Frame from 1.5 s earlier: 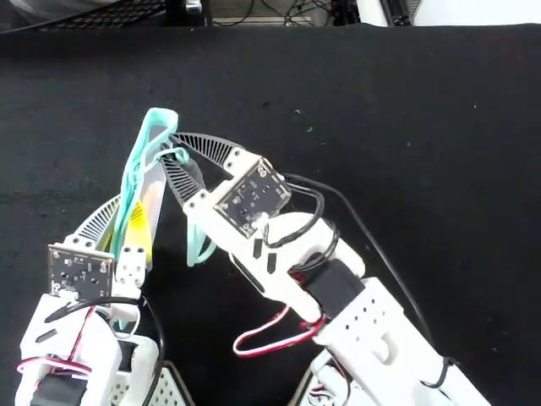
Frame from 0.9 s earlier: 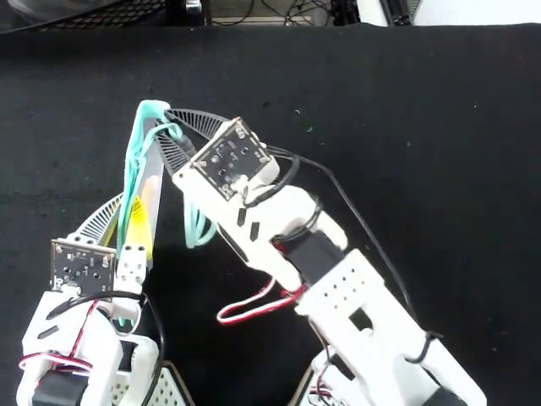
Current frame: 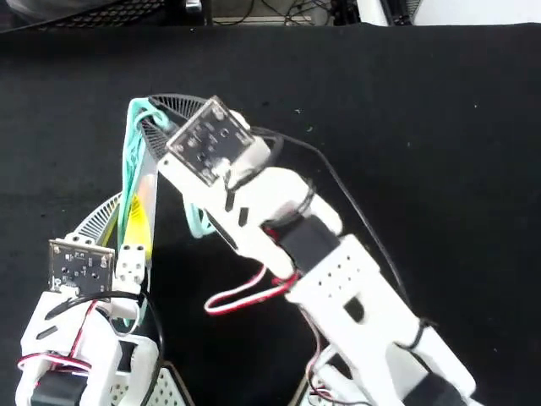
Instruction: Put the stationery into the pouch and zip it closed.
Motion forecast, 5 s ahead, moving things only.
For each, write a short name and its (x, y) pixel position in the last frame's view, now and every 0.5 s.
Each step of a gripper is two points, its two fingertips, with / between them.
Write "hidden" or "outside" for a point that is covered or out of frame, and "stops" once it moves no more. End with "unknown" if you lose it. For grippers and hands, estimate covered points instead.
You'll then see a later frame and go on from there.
translucent zip pouch with teal trim: (138, 207) (141, 206) (144, 205) (146, 204) (148, 203) (150, 203) (151, 203) (152, 202) (152, 202) (148, 203) (144, 205)
left gripper: (126, 191)/(136, 195) (129, 191)/(138, 195) (131, 191)/(141, 195) (133, 190)/(143, 195) (135, 190)/(144, 195) (137, 190)/(146, 195) (138, 190)/(147, 195) (139, 190)/(149, 194) (140, 190)/(149, 194) (135, 194)/(144, 198) (129, 197)/(139, 202)
right gripper: (141, 113)/(150, 98) (152, 106)/(160, 95) (163, 100)/(170, 91) (173, 94)/(181, 87) (184, 89)/(192, 83) (194, 86)/(202, 81) (201, 87)/(209, 82) (204, 86)/(212, 81) (207, 88)/(216, 83) (218, 103)/(234, 96) (228, 118)/(251, 110)

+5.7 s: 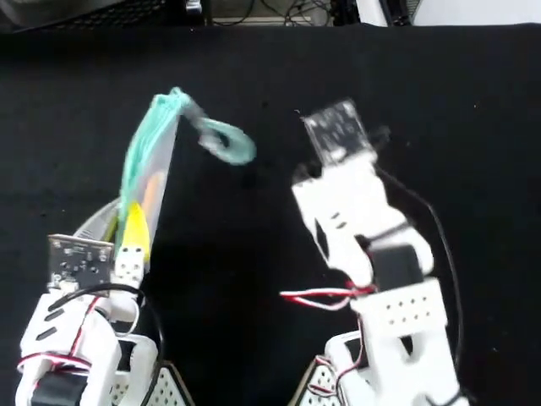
translucent zip pouch with teal trim: (142, 206) (107, 203) (166, 218) (199, 234) (213, 251) stops
left gripper: (126, 198)/(135, 202) (93, 191)/(102, 196) (189, 172)/(199, 176) (232, 169)/(245, 175) (182, 140)/(209, 145) (108, 234)/(128, 239) (127, 249)/(140, 251) stops
right gripper: (297, 169)/(314, 163) (327, 203)/(335, 198) (326, 206)/(333, 201) (326, 206)/(333, 201) (326, 206)/(333, 201) (320, 207)/(327, 202) (315, 262)/(323, 258) (319, 272)/(326, 268) stops

